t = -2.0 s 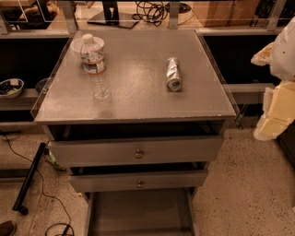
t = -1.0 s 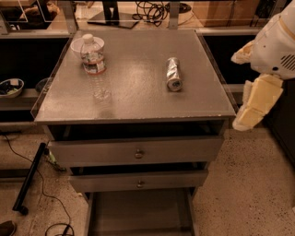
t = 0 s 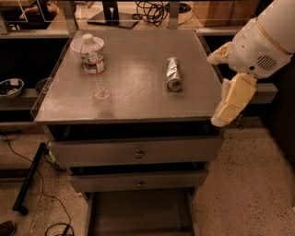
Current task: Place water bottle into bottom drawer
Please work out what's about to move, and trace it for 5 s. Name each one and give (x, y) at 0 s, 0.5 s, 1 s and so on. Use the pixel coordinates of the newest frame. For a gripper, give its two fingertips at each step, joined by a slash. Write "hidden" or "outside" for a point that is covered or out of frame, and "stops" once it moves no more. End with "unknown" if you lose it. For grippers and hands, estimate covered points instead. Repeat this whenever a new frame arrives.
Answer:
robot gripper with yellow fingers: (216, 123)/(209, 59) (199, 116)/(194, 60) (182, 110)/(179, 60) (171, 104)/(169, 58) (166, 101)/(166, 55) (154, 94)/(154, 50) (142, 88)/(141, 46) (137, 88)/(135, 48) (136, 92)/(134, 54) (131, 93)/(130, 56) (124, 94)/(122, 58)

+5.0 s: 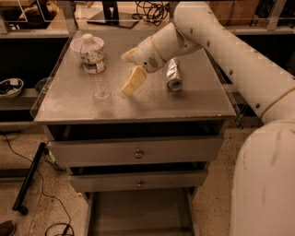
clear plastic water bottle: (96, 68) (96, 68) (96, 68) (96, 68) (96, 68) (96, 69) (96, 69) (97, 68) (98, 67) (105, 59) (112, 58)
robot gripper with yellow fingers: (124, 94)/(122, 58) (115, 92)/(114, 57) (110, 93)/(109, 57) (107, 95)/(106, 57) (103, 96)/(103, 58) (99, 92)/(100, 63) (95, 87)/(98, 67) (96, 86)/(99, 66) (97, 85)/(100, 65) (104, 81)/(108, 57) (110, 81)/(114, 55)

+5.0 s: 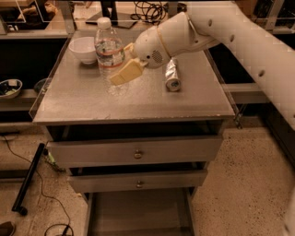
clear plastic water bottle: (112, 58) (114, 63) (113, 80) (113, 94) (114, 101) (118, 112) (126, 129) (135, 144) (138, 157) (142, 170) (144, 185)
robot gripper with yellow fingers: (110, 81)/(114, 55) (112, 89)/(117, 60) (112, 107)/(117, 74) (114, 121)/(118, 87) (114, 127)/(119, 93) (117, 135)/(122, 103) (124, 150)/(129, 120) (131, 166)/(135, 139) (133, 178)/(138, 152) (135, 191)/(141, 165) (137, 206)/(143, 179)

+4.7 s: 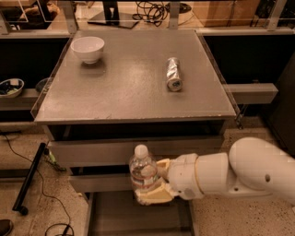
clear plastic water bottle: (144, 175) (144, 190) (145, 197) (145, 198) (144, 197) (142, 200) (141, 198) (139, 196) (138, 198) (138, 200) (138, 202)
robot gripper with yellow fingers: (137, 197)/(142, 170) (137, 210)/(143, 184) (137, 215)/(143, 190) (136, 215)/(143, 192) (136, 212)/(142, 192) (133, 213)/(141, 194) (131, 208)/(142, 193) (129, 206)/(140, 191) (128, 208)/(139, 193) (128, 209)/(139, 195) (127, 210)/(140, 198)

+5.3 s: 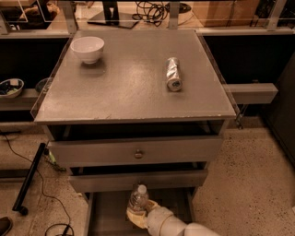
clear plastic water bottle: (138, 203) (139, 206) (141, 207) (143, 205) (146, 203) (147, 203) (149, 203) (150, 204) (151, 204) (152, 209) (153, 205)
robot gripper with yellow fingers: (127, 211)/(140, 199) (129, 211)/(142, 201) (130, 212)/(143, 203) (132, 209)/(146, 201) (136, 207)/(150, 200) (138, 206)/(152, 200) (140, 206)/(153, 201) (141, 206)/(155, 201) (142, 206)/(156, 201) (143, 212)/(159, 208) (144, 207)/(160, 204)

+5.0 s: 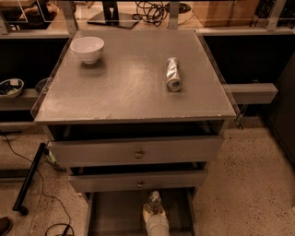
clear plastic water bottle: (153, 205) (154, 203) (154, 203) (156, 206) (157, 210) (157, 210) (155, 211) (156, 210) (158, 208) (159, 208) (161, 212)
robot gripper with yellow fingers: (144, 207)/(160, 204) (145, 204)/(161, 202) (145, 204)/(161, 203) (147, 207)/(162, 206) (148, 211)/(164, 211) (148, 211)/(163, 211) (147, 212)/(162, 212) (148, 211)/(163, 212) (149, 209)/(165, 210) (151, 209)/(166, 210) (152, 212)/(167, 214)

